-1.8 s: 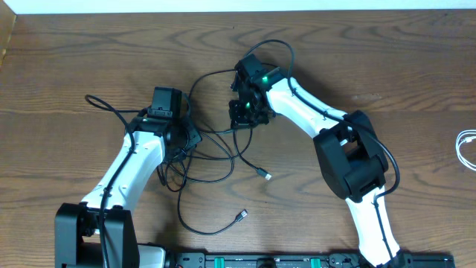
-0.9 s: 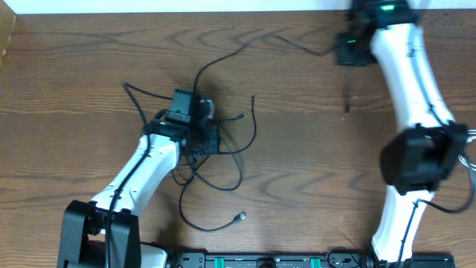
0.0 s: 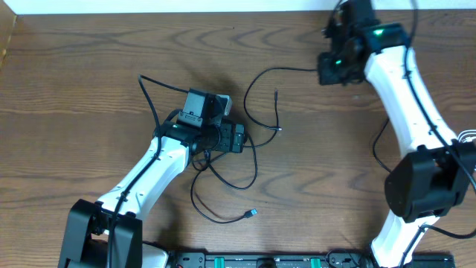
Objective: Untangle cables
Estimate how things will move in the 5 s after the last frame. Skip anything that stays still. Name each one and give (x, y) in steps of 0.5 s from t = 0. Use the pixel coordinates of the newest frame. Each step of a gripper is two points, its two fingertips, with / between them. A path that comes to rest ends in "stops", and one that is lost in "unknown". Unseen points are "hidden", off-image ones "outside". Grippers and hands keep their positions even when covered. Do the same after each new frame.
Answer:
robot's right gripper: (325, 76)/(325, 76) (314, 94)/(314, 94) (342, 107)/(342, 107) (312, 97)/(322, 97) (264, 86)/(289, 81) (245, 95)/(270, 84) (245, 105)/(269, 92) (241, 116)/(259, 102) (256, 108)/(266, 100) (286, 90)/(289, 88) (337, 76)/(337, 76)

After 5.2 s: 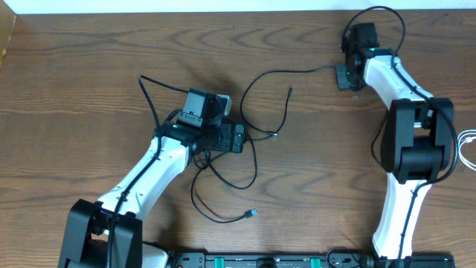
short black cable with silver plug: (341, 113) (341, 113) (341, 113) (341, 113) (341, 113) (341, 113) (341, 113) (341, 113) (341, 113) (338, 112) (372, 80)
robot's right gripper: (352, 80)/(352, 80) (380, 69)/(413, 72) (339, 93)/(372, 102) (338, 116)/(371, 127) (321, 117)/(354, 122) (319, 134)/(352, 139) (317, 124)/(348, 131) (339, 120)/(374, 129) (352, 143)/(385, 158) (347, 138)/(365, 145) (366, 85)/(366, 85)

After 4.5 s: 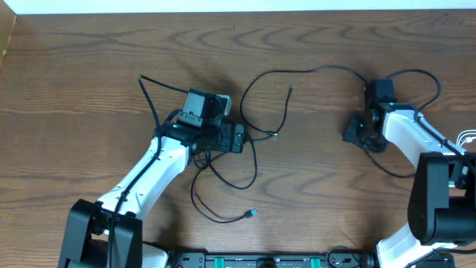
short black cable with silver plug: (338, 112) (375, 77) (412, 43) (424, 41) (426, 54) (427, 58) stops
robot's left gripper: (216, 134)/(247, 138) (216, 134)/(247, 138) (216, 134)/(247, 138) (216, 134)/(247, 138) (216, 134)/(247, 138) (216, 134)/(247, 138) (216, 134)/(247, 138) (216, 134)/(247, 138) (216, 134)/(247, 138) (216, 134)/(247, 138) (202, 138)/(234, 145)
robot's right gripper: (347, 136)/(361, 142) (377, 73)/(377, 73) outside (472, 21)/(472, 21) (399, 51)/(437, 55) (429, 17)/outside (433, 51)/outside (353, 91)/(394, 100) (328, 102)/(365, 106) (325, 103)/(362, 107) (312, 109)/(347, 111)

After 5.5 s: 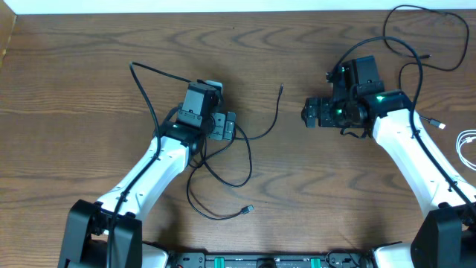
long black cable with blue plug: (225, 153) (226, 152) (227, 151) (230, 145) (241, 122) (251, 98) (266, 98) (281, 97) (295, 98) (305, 104) (306, 115)
robot's left gripper: (198, 112)/(231, 119) (180, 114)/(219, 115) (189, 145)/(222, 141) (218, 147)/(220, 146) (243, 109)/(244, 109) (255, 80)/(257, 80) (283, 98)/(285, 99) (293, 80)/(294, 81) (302, 77)/(303, 77) (317, 84)/(319, 84) (307, 86)/(329, 92)
robot's right gripper: (304, 114)/(337, 115) (310, 118)/(344, 121) (311, 120)/(344, 123) (311, 118)/(345, 121) (315, 110)/(349, 112) (329, 103)/(363, 109) (337, 103)/(370, 112) (340, 104)/(374, 114) (341, 104)/(375, 114) (341, 101)/(375, 111) (342, 98)/(375, 109)

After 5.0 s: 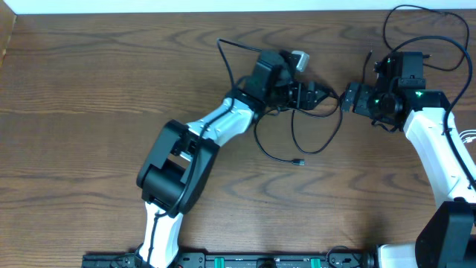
long black cable with blue plug: (306, 115) (289, 115) (259, 114) (232, 112) (232, 112) (241, 116) (255, 122) (259, 124) (263, 126) stops
robot's left gripper: (307, 86)/(329, 92) (284, 84)/(303, 86) (239, 81)/(263, 78) (199, 77)/(228, 70) (145, 85)/(173, 65) (204, 101)/(217, 98) (279, 103)/(286, 103) (236, 84)/(267, 84) (163, 83)/(196, 69) (147, 97)/(177, 77) (147, 102)/(177, 80)
robot's right gripper: (342, 98)/(375, 109) (342, 98)/(375, 109) (334, 96)/(368, 105) (314, 89)/(349, 93) (282, 86)/(315, 82) (302, 79)/(335, 79) (318, 73)/(353, 76) (310, 76)/(345, 77) (286, 70)/(321, 65) (268, 82)/(299, 72) (266, 82)/(297, 72)

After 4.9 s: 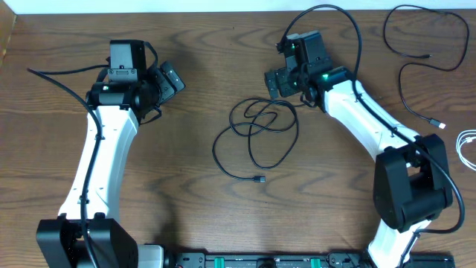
long black cable with blue plug: (263, 126) (263, 126) (277, 113) (296, 94) (305, 93) (310, 97) stops
robot's left gripper: (147, 101)/(177, 80) (148, 103)/(178, 82) (148, 105)/(178, 83) (148, 105)/(178, 84) (148, 105)/(178, 84) (148, 106)/(178, 84) (149, 106)/(179, 85) (138, 104)/(172, 85) (123, 105)/(160, 85) (123, 108)/(160, 88) (121, 111)/(159, 91)
robot's right gripper: (267, 80)/(298, 70) (260, 114)/(288, 100) (272, 123)/(297, 110) (323, 77)/(323, 77) (342, 90)/(343, 90) (337, 56)/(375, 55) (353, 21)/(398, 20) (368, 26)/(418, 25) (381, 74)/(435, 72) (399, 101)/(455, 102) (382, 144)/(433, 137)

